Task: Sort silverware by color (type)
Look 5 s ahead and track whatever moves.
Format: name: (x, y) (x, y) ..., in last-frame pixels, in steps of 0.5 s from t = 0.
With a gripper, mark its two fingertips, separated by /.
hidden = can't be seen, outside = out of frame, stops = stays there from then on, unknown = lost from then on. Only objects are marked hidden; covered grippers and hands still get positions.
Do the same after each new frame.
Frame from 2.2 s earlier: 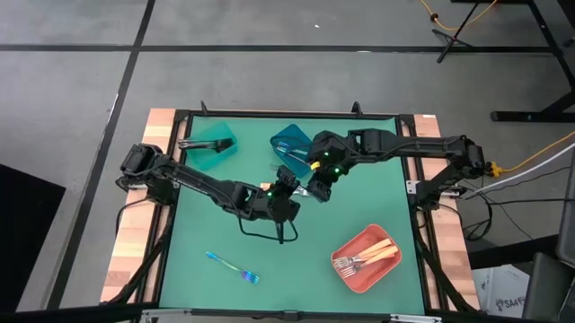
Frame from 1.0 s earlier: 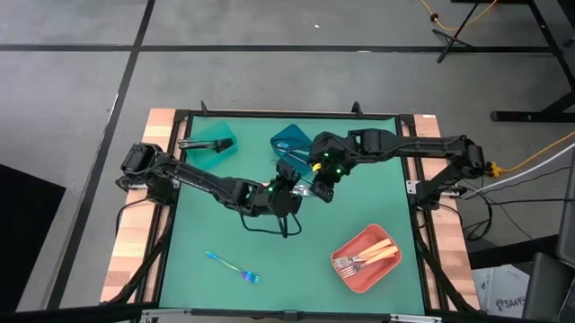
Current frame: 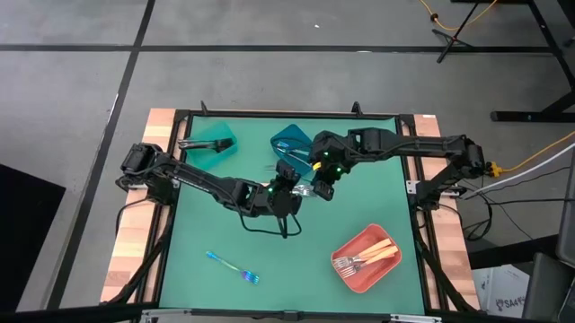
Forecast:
iridescent blue fork: (291, 175) (290, 178) (297, 169) (309, 144) (306, 148) (303, 151) stops
robot's left gripper: (300, 174)/(300, 176) (303, 179)/(302, 182) (300, 175)/(300, 178) (300, 178)/(300, 182) (300, 183)/(300, 186) (300, 183)/(300, 186) (301, 186)/(301, 190) (303, 195)/(303, 199) (303, 200)/(302, 204) stops
robot's right gripper: (313, 186)/(313, 186) (312, 186)/(312, 186) (322, 172)/(322, 172) (328, 148)/(328, 148) (323, 150)/(323, 150) (318, 152)/(318, 152) (315, 153)/(315, 153) stops

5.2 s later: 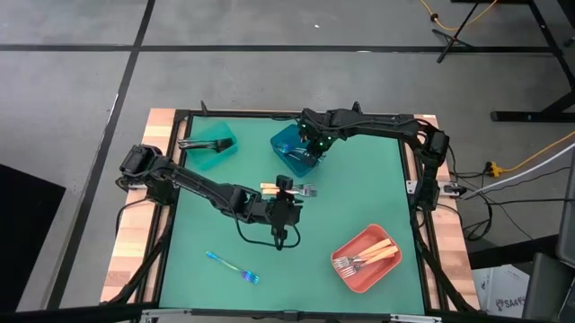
iridescent blue fork: (234, 268) (234, 268) (234, 268) (234, 268) (234, 268) (234, 268) (234, 268) (234, 267) (235, 265) (240, 264) (245, 262)
robot's left gripper: (303, 201)/(303, 205) (297, 217)/(297, 221) (259, 259)/(259, 263) (236, 269)/(235, 274) (228, 266)/(228, 270) (233, 266)/(233, 270) (236, 266)/(235, 270) (236, 265)/(235, 269) (236, 266)/(236, 267) (238, 266)/(238, 267) (244, 261)/(244, 262)
robot's right gripper: (311, 153)/(314, 149) (311, 153)/(314, 149) (311, 153)/(314, 149) (311, 153)/(314, 149) (311, 153)/(314, 149) (311, 153)/(314, 149) (311, 153)/(314, 149) (311, 153)/(314, 149) (313, 146)/(315, 142) (329, 136)/(332, 132) (339, 152)/(341, 147)

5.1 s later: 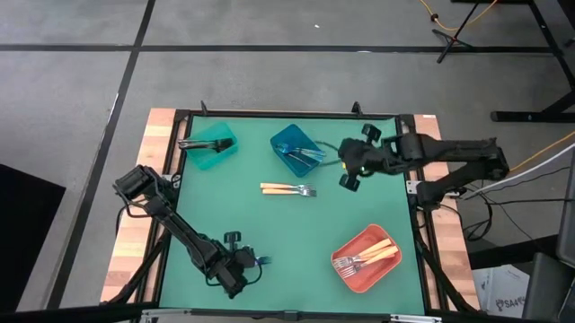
iridescent blue fork: (246, 262) (266, 249) (284, 226) (296, 202) (303, 181) (308, 163) (312, 153) (313, 153) stops
robot's left gripper: (246, 261)/(246, 262) (266, 248)/(266, 249) (287, 225)/(287, 226) (300, 199)/(300, 200) (304, 174)/(305, 175) (308, 158)/(309, 159) (311, 152)/(312, 152) (311, 152)/(312, 152) (312, 152)/(313, 153) (312, 152)/(312, 152) (314, 157)/(315, 157)
robot's right gripper: (341, 156)/(343, 151) (351, 164)/(353, 159) (350, 180)/(351, 175) (330, 193)/(330, 188) (320, 176)/(322, 172) (317, 172)/(319, 168) (314, 173)/(316, 169) (311, 171)/(313, 167) (313, 170)/(315, 166) (313, 170)/(315, 166) (313, 176)/(315, 172)

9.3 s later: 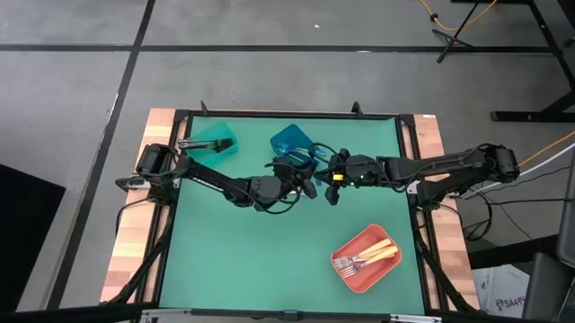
iridescent blue fork: (314, 161) (319, 154) (324, 138) (317, 142) (309, 147) (306, 146) (303, 145) (302, 153) stops
robot's left gripper: (314, 160)/(317, 163) (311, 162)/(315, 165) (314, 181)/(317, 185) (314, 186)/(316, 190) (313, 186)/(316, 190) (313, 186)/(316, 190) (313, 186)/(316, 190) (313, 186)/(316, 190) (313, 186)/(316, 190) (316, 192)/(318, 196) (318, 187)/(319, 192)
robot's right gripper: (314, 175)/(314, 175) (321, 166)/(321, 166) (330, 145)/(330, 145) (326, 149)/(326, 149) (321, 156)/(321, 156) (315, 153)/(315, 153) (313, 151)/(313, 151) (312, 152)/(313, 150) (312, 153)/(313, 150) (318, 143)/(318, 141) (346, 135)/(347, 133)

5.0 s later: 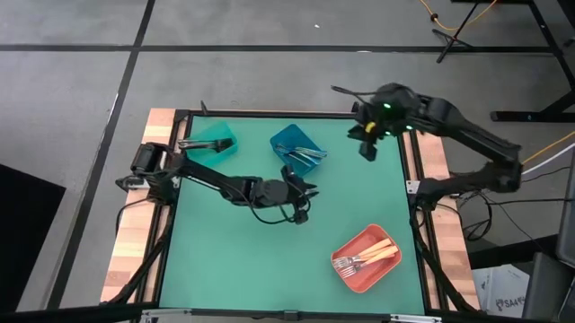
wooden-handled fork: (289, 192) (289, 192) (289, 192) (289, 192) (290, 192) (290, 191) (291, 191) (302, 197) (319, 201) (336, 194) (338, 181)
robot's left gripper: (318, 187)/(319, 192) (296, 186)/(297, 191) (287, 184)/(288, 188) (285, 188)/(286, 192) (283, 191)/(284, 195) (283, 192)/(284, 196) (285, 194)/(285, 198) (291, 200)/(291, 203) (311, 203)/(312, 207) (331, 199)/(332, 202) (335, 183)/(335, 187)
robot's right gripper: (346, 135)/(347, 133) (361, 150)/(362, 147) (357, 156)/(357, 153) (356, 155)/(357, 153) (356, 155)/(357, 153) (356, 155)/(357, 153) (356, 155)/(357, 153) (356, 155)/(357, 153) (357, 154)/(358, 151) (365, 135)/(366, 132) (360, 147)/(361, 144)

